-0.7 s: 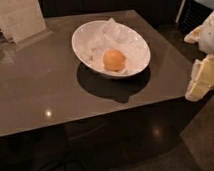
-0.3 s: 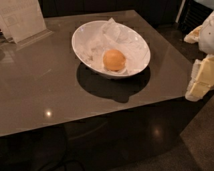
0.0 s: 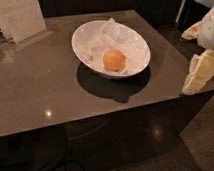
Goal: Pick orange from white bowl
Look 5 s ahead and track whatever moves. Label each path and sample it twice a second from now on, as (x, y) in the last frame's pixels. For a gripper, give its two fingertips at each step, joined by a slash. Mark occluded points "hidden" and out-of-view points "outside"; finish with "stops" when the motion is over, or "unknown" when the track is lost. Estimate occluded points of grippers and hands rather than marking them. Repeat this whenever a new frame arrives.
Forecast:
robot gripper: (183, 36)/(186, 92) (164, 32)/(170, 77) (154, 30)/(160, 70) (147, 30)/(154, 67) (141, 29)/(148, 64) (141, 31)/(147, 63) (134, 38)/(139, 62) (125, 43)/(130, 63) (115, 46)/(122, 65) (109, 49)/(116, 67) (107, 52)/(114, 68)

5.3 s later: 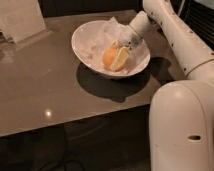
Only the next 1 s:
orange: (114, 60) (115, 57) (119, 49)
robot gripper: (107, 54)/(113, 69) (109, 52)/(113, 66) (113, 43)/(117, 59)

